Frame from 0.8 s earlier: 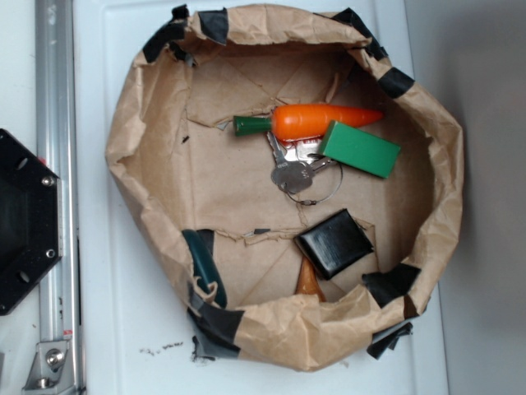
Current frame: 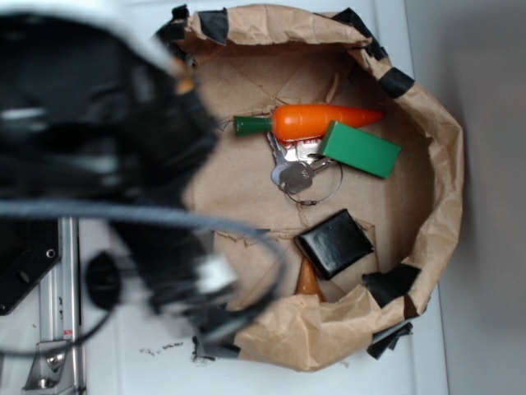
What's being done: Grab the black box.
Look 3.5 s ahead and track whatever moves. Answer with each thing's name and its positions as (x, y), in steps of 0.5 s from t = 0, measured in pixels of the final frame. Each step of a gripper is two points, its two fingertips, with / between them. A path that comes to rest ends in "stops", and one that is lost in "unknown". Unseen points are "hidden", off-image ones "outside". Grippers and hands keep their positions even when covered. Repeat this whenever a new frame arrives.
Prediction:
green block: (359, 149) (359, 149) (359, 149) (359, 149) (359, 149) (353, 152) (348, 154) (348, 154)
black robot gripper: (193, 111)/(160, 193) (297, 117)/(255, 186) (302, 123)/(259, 189) (321, 146)/(278, 204) (354, 176)/(309, 238) (363, 207)/(316, 260) (329, 193)/(296, 243) (329, 74)/(292, 123)

